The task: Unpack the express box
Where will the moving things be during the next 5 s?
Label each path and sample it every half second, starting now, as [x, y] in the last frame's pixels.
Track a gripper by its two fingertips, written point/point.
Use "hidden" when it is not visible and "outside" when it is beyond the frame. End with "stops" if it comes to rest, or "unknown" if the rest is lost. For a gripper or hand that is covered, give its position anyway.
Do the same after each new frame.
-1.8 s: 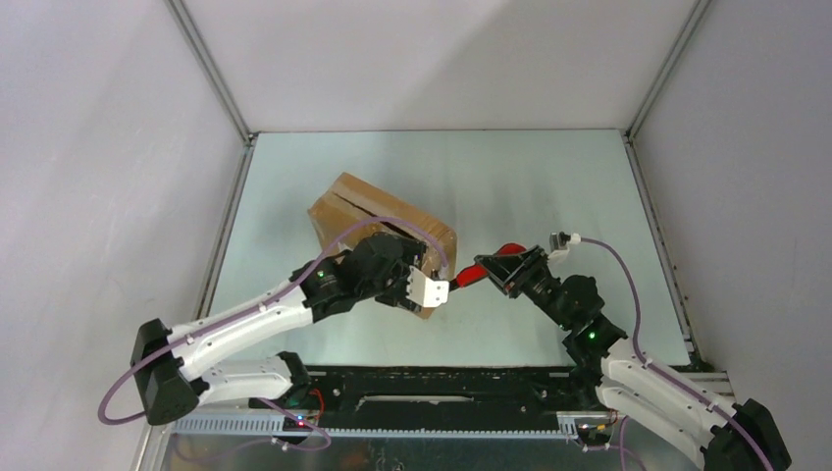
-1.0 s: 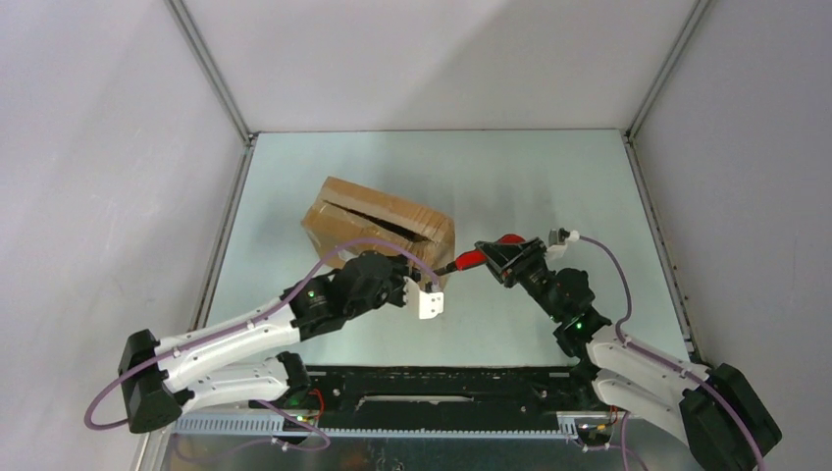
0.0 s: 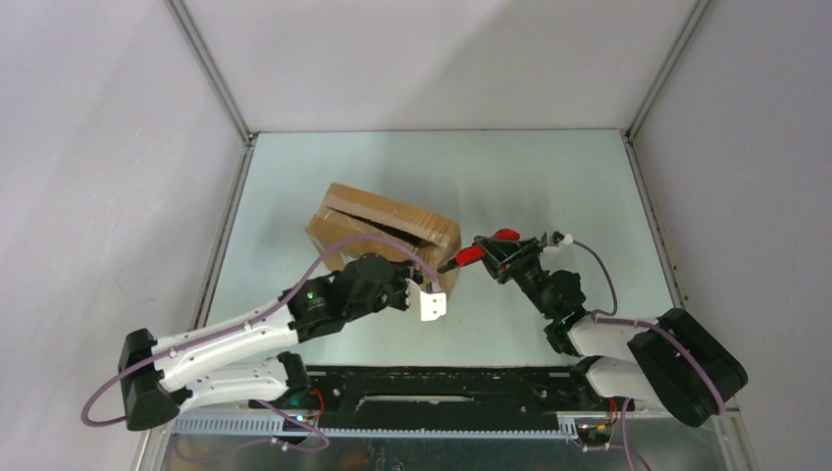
brown cardboard box: [383, 239] [398, 259] [404, 269] [405, 275] [411, 291] [414, 298] [417, 305] stops
red utility knife: [480, 251] [491, 254] [508, 254] [508, 258] [508, 265] [515, 273] [525, 271] [523, 266] [527, 260] [508, 256] [484, 259]
robot's left gripper: [413, 266]/[413, 272] [429, 283]/[429, 289] [441, 290]/[441, 296] [441, 298]/[440, 304] [449, 315]/[448, 321] [450, 310]/[449, 327] [456, 268]/[462, 310] [511, 274]/[518, 297] [509, 274]/[518, 288] [490, 272]/[500, 294] [479, 273]/[484, 295]
robot's right gripper: [477, 235]/[475, 239] [487, 236]/[486, 240] [511, 234]/[510, 238] [506, 239]/[505, 243] [502, 245]/[501, 248] [511, 250]/[510, 253] [517, 257]/[516, 259] [506, 248]/[506, 249] [517, 242]/[517, 242] [498, 235]/[498, 235] [466, 246]/[466, 246]

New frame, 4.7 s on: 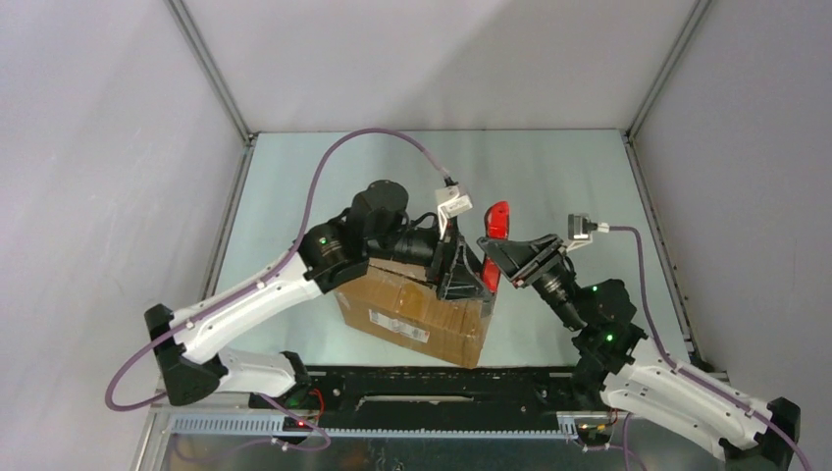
red utility knife: [494, 255] [477, 264] [473, 284] [471, 297] [474, 297] [481, 291] [487, 285] [499, 289] [520, 298] [546, 303] [534, 314]
robot's left gripper: [484, 269]/[491, 293] [480, 290]/[481, 291] [459, 313]/[459, 315] [457, 323]/[457, 325] [456, 319]/[457, 326] [471, 300]/[473, 310] [477, 304]/[477, 306] [472, 292]/[478, 305] [451, 275]/[466, 292] [460, 276]/[469, 300] [472, 294]/[478, 319]
robot's right gripper: [478, 238]/[478, 237] [461, 248]/[462, 246] [490, 263]/[490, 253] [461, 303]/[462, 293] [459, 299]/[460, 296] [475, 278]/[476, 277] [469, 282]/[471, 278] [489, 285]/[490, 284] [513, 295]/[514, 298] [538, 294]/[540, 297] [518, 308]/[521, 310]

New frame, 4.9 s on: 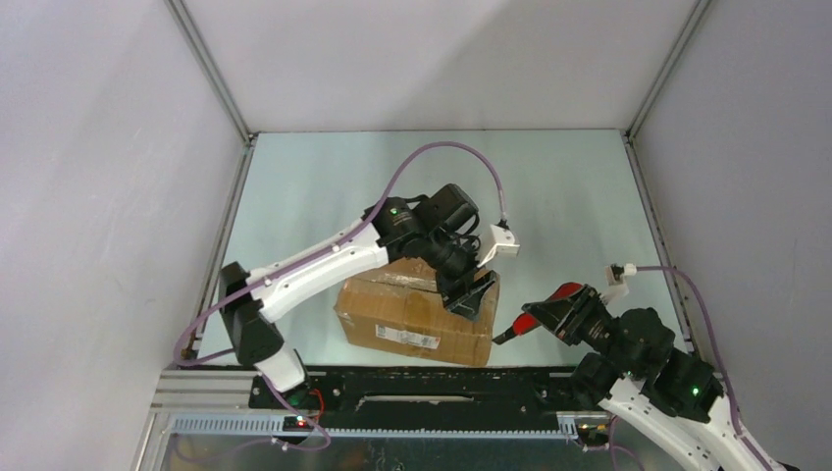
brown cardboard box: [417, 311] [417, 311] [417, 311] [415, 313] [409, 324] [402, 327] stops
red utility knife: [538, 312] [521, 318] [517, 317] [511, 315] [508, 317] [515, 312] [533, 287] [529, 281] [526, 282] stops
robot's left gripper: [472, 295]/[477, 319] [472, 290]/[479, 317] [473, 297]/[478, 322] [471, 310]/[476, 326] [471, 318]/[472, 320] [470, 326]/[470, 326] stops
robot's right gripper: [525, 305]/[528, 307] [505, 313]/[508, 315] [500, 310]/[503, 312] [493, 307]/[496, 309] [488, 308]/[491, 310] [491, 307]/[495, 309] [521, 272]/[523, 275] [512, 263]/[513, 266] [513, 266]/[513, 268] [503, 273]/[503, 276] [508, 268]/[508, 270]

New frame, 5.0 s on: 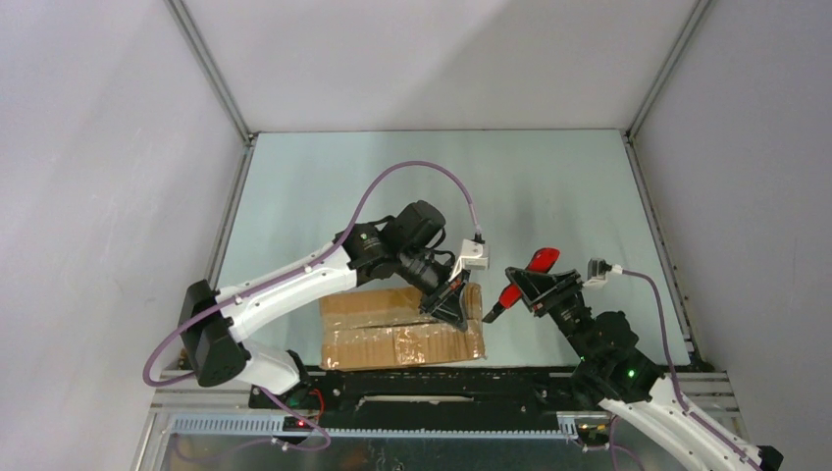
robot's right gripper: [508, 268]/[508, 270] [506, 269]/[506, 271] [509, 272]/[509, 274] [504, 271]/[504, 273] [491, 273]/[491, 275] [498, 272]/[497, 274] [506, 271]/[506, 273] [508, 264]/[507, 266] [498, 267]/[497, 269] stops

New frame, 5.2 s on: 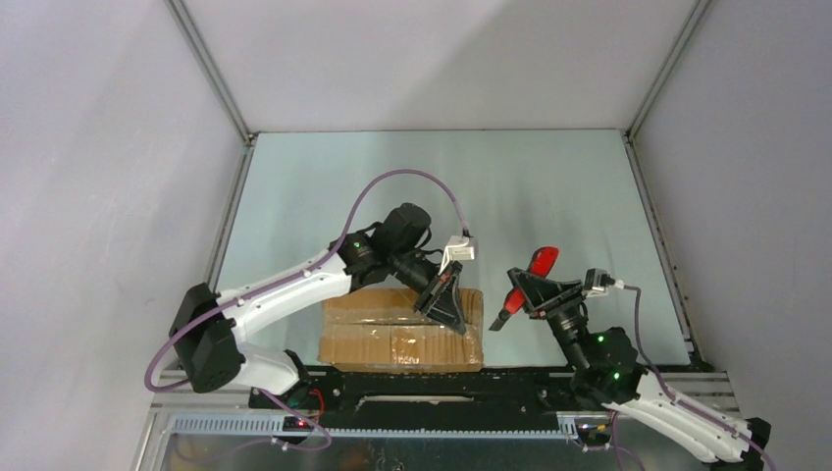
brown cardboard box: [402, 331] [402, 332] [402, 332] [402, 332] [402, 332] [402, 333] [402, 334] [399, 335] [397, 336] [396, 317] [392, 297]
red utility knife: [525, 288] [519, 288] [516, 288] [514, 289] [509, 288] [503, 288] [497, 287] [488, 285] [489, 287] [503, 282] [504, 284]
robot's left gripper: [466, 331]/[466, 331] [466, 339]/[466, 339] [466, 338]/[466, 338] [466, 338]/[466, 338] [467, 338]/[467, 338] [468, 340]/[468, 340] [470, 341]/[470, 341] [464, 343]/[464, 343] [461, 341]/[461, 341] [455, 292]/[455, 292] [441, 247]/[452, 266]
robot's right gripper: [511, 269]/[509, 270] [502, 272]/[501, 273] [501, 272]/[500, 273] [497, 271]/[496, 272] [490, 272]/[490, 273] [483, 275]/[482, 276] [476, 273]/[476, 275] [464, 271]/[464, 273] [465, 270]/[466, 272] [485, 265]/[487, 267] [489, 264]/[492, 266]

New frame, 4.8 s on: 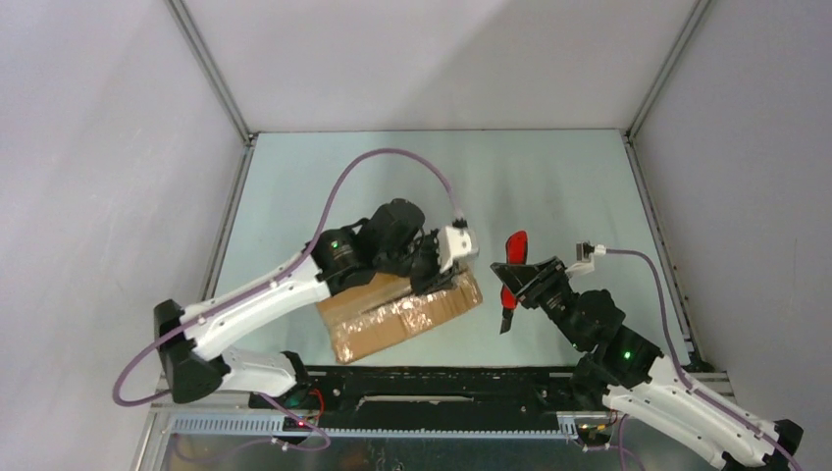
brown cardboard box: [395, 303] [386, 288] [386, 285] [400, 283] [417, 280] [424, 281] [426, 281] [425, 278] [421, 274] [424, 262] [423, 261]
red utility knife: [512, 278] [490, 293] [466, 311] [456, 256] [459, 245] [485, 297] [504, 338] [496, 340] [482, 322] [499, 275] [516, 276]
robot's left gripper: [453, 274]/[456, 284] [399, 211]/[428, 231] [288, 250]/[315, 241] [339, 263]/[347, 259] [360, 264]/[374, 261] [404, 251]/[420, 269] [411, 269]/[423, 290] [420, 256]/[435, 273] [421, 253]/[437, 269] [421, 254]/[438, 270] [434, 255]/[453, 276]
robot's right gripper: [493, 264]/[496, 266] [470, 281]/[474, 283] [446, 302]/[450, 303] [445, 256]/[449, 259] [438, 215]/[442, 218] [475, 272]/[479, 274] [485, 333]/[488, 335] [464, 342]/[468, 346] [462, 313]/[466, 317] [488, 259]/[492, 263] [500, 262]/[502, 266]

